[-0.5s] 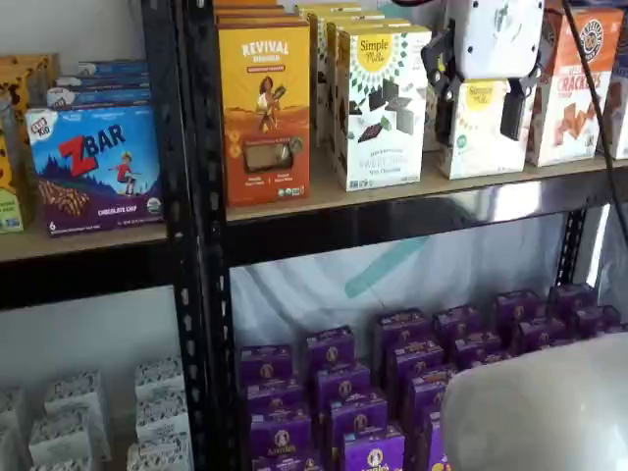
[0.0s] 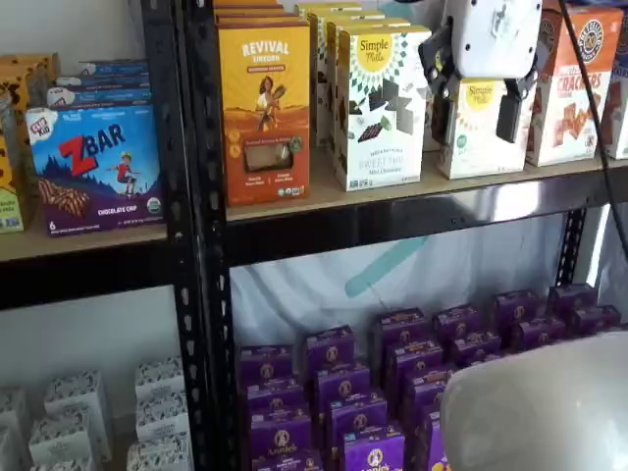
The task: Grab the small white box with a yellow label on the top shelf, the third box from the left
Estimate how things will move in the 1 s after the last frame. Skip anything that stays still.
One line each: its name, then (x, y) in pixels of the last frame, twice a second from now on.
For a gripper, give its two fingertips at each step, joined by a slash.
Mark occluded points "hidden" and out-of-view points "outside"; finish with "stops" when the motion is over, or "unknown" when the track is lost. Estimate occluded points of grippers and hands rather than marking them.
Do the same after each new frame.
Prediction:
white gripper with black fingers: (441, 139)/(505, 141) (446, 139)/(508, 129) (455, 125)/(510, 114)

